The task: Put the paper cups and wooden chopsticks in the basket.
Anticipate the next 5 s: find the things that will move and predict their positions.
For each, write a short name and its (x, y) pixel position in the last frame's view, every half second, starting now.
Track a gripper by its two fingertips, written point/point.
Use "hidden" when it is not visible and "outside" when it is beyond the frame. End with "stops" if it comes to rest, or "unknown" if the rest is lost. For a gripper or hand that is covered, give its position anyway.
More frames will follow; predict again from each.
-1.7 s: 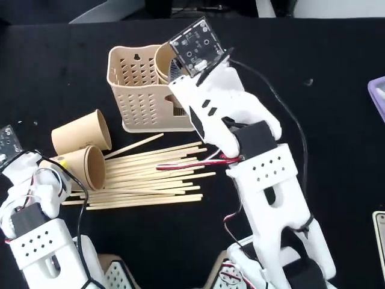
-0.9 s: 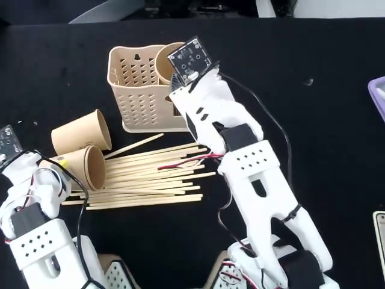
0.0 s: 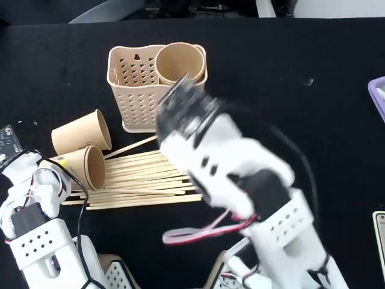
nested brown paper cups: (75, 170) (75, 170) (75, 170) (75, 170) (75, 170) (69, 172) (56, 178) (65, 166) (110, 122) (156, 78) (183, 53)
left gripper: (57, 160)/(63, 160) (61, 161)/(73, 161) (66, 163)/(84, 163) (71, 164)/(94, 165) (72, 167)/(91, 170) (71, 168)/(81, 170) (45, 172)/(52, 173) (43, 158)/(50, 160) (86, 118)/(95, 119) (130, 77)/(139, 79) (157, 53)/(166, 55)
right gripper: (161, 108)/(170, 104) (163, 129)/(171, 125) (166, 150)/(172, 146) (168, 171)/(173, 167) (168, 171)/(173, 167) (168, 171)/(173, 167) (168, 171)/(173, 167) (176, 164)/(182, 161) (197, 148)/(203, 145) (218, 131)/(224, 130) (231, 121)/(236, 120)

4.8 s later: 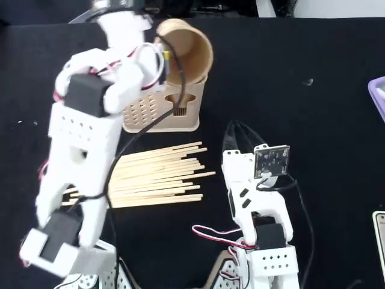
nested brown paper cups: (183, 52) (183, 55) (184, 58) (184, 65) (186, 63) (183, 60) (180, 63) stops
brown paper cup: hidden hidden (82, 133) (82, 133) (82, 133) (82, 133) (82, 133) (82, 133) (82, 133) (82, 133) (73, 133)
left gripper: (156, 53)/(166, 54) (158, 54)/(167, 55) (159, 55)/(168, 56) (160, 61)/(169, 61) (161, 58)/(177, 57) (157, 44)/(180, 39) (155, 43)/(179, 38) (139, 63)/(162, 60) (111, 91)/(135, 88) (84, 118)/(108, 116) (72, 123)/(92, 122)

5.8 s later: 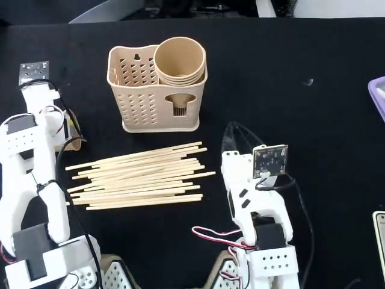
brown paper cup: (57, 132) (48, 129) (61, 131) (73, 138) (63, 124) (108, 87) (151, 56) (178, 51) (181, 56) stops
left gripper: (60, 123)/(69, 123) (31, 122)/(39, 123) (43, 123)/(50, 123) (55, 125)/(63, 123) (44, 115)/(51, 114) (80, 84)/(88, 84) (116, 56)/(125, 57) (146, 46)/(155, 47) (155, 54)/(164, 54) (152, 49)/(167, 46) (153, 40)/(176, 35)

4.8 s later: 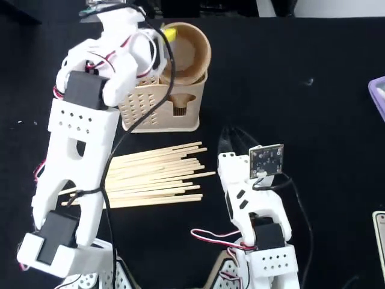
pair of wooden chopsticks: (144, 202) (144, 202) (144, 202) (144, 202) (144, 202) (144, 199) (142, 195) (142, 196) (142, 198) (142, 200) (142, 210)
small bundle of wooden chopsticks: (131, 195) (131, 195) (131, 195) (131, 195) (131, 195) (131, 194) (131, 193) (131, 197) (132, 200) (133, 201) (133, 204)
left gripper: (150, 37)/(173, 32) (156, 43)/(181, 39) (146, 62)/(171, 67) (137, 106)/(158, 121) (133, 165)/(146, 188) (131, 191)/(137, 211) (130, 195)/(132, 205) (128, 198)/(130, 207) (126, 201)/(128, 210) (129, 201)/(137, 217) (133, 208)/(140, 223)

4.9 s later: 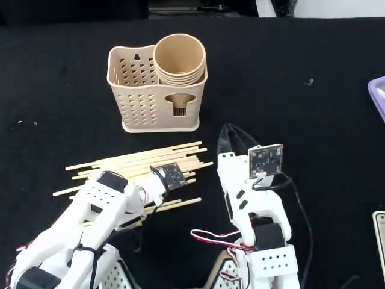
pair of wooden chopsticks: (142, 210) (141, 207) (138, 210) (140, 216) (139, 207) (133, 201) (114, 164) (118, 107) (122, 51) (127, 51) (125, 70)
left gripper: (132, 208)/(140, 224) (134, 208)/(139, 222) (131, 207)/(137, 221) (131, 208)/(140, 226) (133, 207)/(138, 219) (127, 201)/(131, 212) (106, 165)/(110, 171) (110, 103)/(117, 105) (115, 41)/(124, 40) (116, 40)/(127, 37) (101, 48)/(118, 43)

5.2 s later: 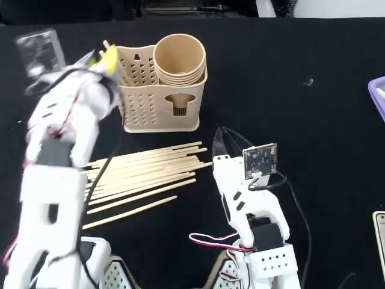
small bundle of wooden chopsticks: (132, 206) (132, 206) (132, 206) (132, 206) (132, 206) (132, 205) (133, 203) (145, 204) (167, 181) (165, 123) (152, 79)
left gripper: (94, 51)/(114, 45) (74, 154)/(81, 152) (73, 157)/(81, 156) (62, 160)/(69, 159) (46, 164)/(52, 163) (31, 168)/(37, 167) stops
right gripper: (219, 128)/(224, 127) (205, 141)/(211, 138) (158, 196)/(162, 186) (143, 210)/(145, 190) (140, 213)/(141, 191) (138, 212)/(139, 193) (139, 206)/(139, 197) (150, 208)/(151, 201) (171, 186)/(173, 180) (169, 132)/(176, 125) (148, 91)/(160, 83)

